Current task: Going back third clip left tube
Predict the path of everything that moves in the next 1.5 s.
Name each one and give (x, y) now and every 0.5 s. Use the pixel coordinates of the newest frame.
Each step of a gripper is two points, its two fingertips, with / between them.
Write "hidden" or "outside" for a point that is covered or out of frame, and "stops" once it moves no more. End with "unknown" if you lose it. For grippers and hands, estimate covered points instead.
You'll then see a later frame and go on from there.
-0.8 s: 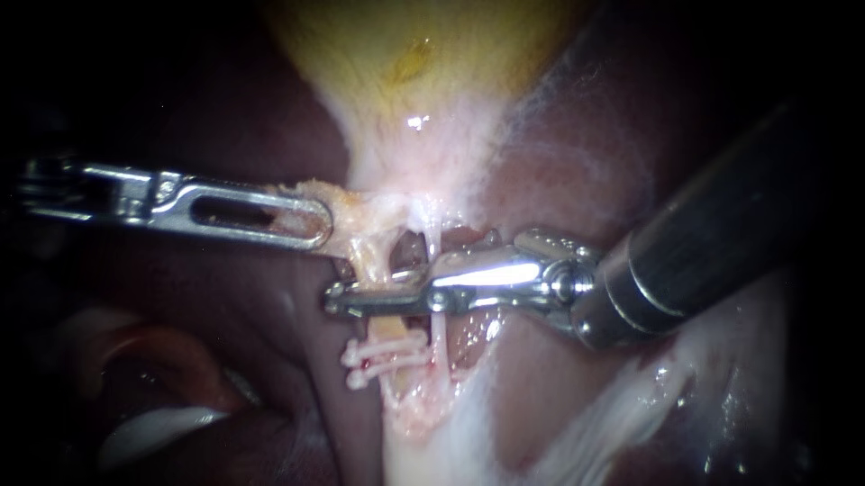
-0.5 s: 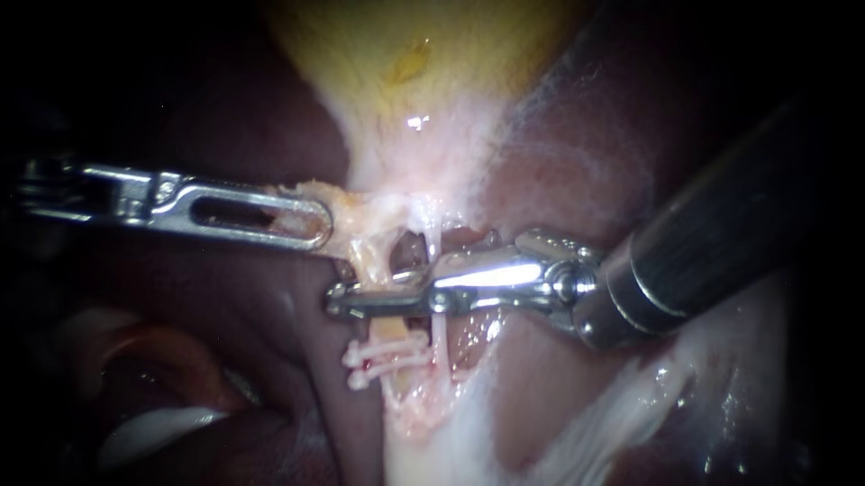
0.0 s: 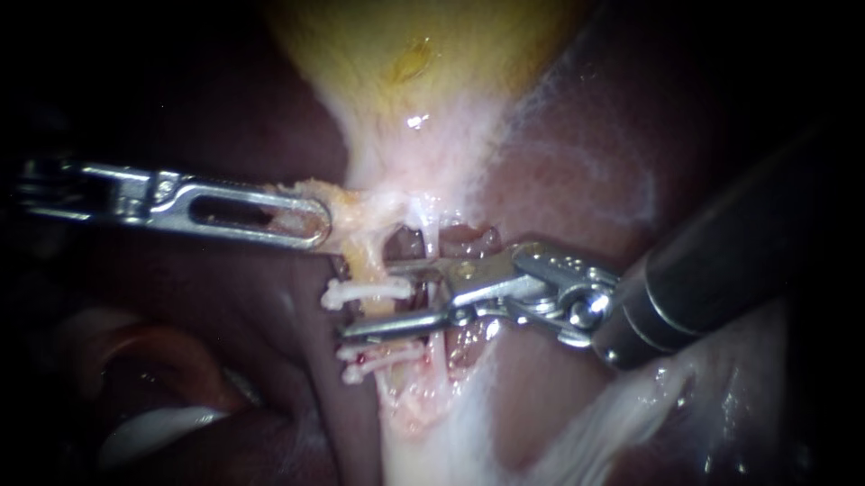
white surgical clip: (366, 292) (364, 292) (368, 295) (392, 301)
yellowish tissue duct: (373, 300) (372, 300) (376, 301) (399, 305)
left gripper: (330, 227)/(326, 216) (329, 227)/(325, 216) (337, 229)/(332, 218) (370, 236)/(365, 224)
right gripper: (338, 267)/(338, 335) (451, 240)/(453, 316) (543, 220)/(547, 303) (547, 223)/(551, 309)

